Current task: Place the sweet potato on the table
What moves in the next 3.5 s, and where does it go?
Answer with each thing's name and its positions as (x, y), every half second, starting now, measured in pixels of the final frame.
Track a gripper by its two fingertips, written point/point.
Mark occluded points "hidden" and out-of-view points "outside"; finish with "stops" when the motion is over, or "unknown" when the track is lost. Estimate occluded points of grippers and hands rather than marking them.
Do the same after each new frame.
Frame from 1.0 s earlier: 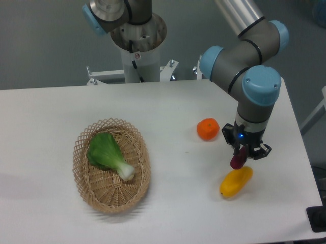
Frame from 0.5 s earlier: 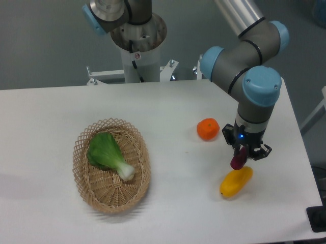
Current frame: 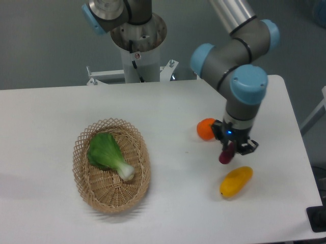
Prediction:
purple sweet potato: (229, 150) (192, 138) (168, 126) (152, 116) (140, 109) stops
gripper: (233, 153)/(230, 151) (194, 139)/(191, 136) (167, 126)/(164, 123) (164, 125)/(154, 114) (174, 134)/(157, 115) (195, 147)/(175, 128) (240, 152)/(215, 135) (267, 156)/(241, 140)

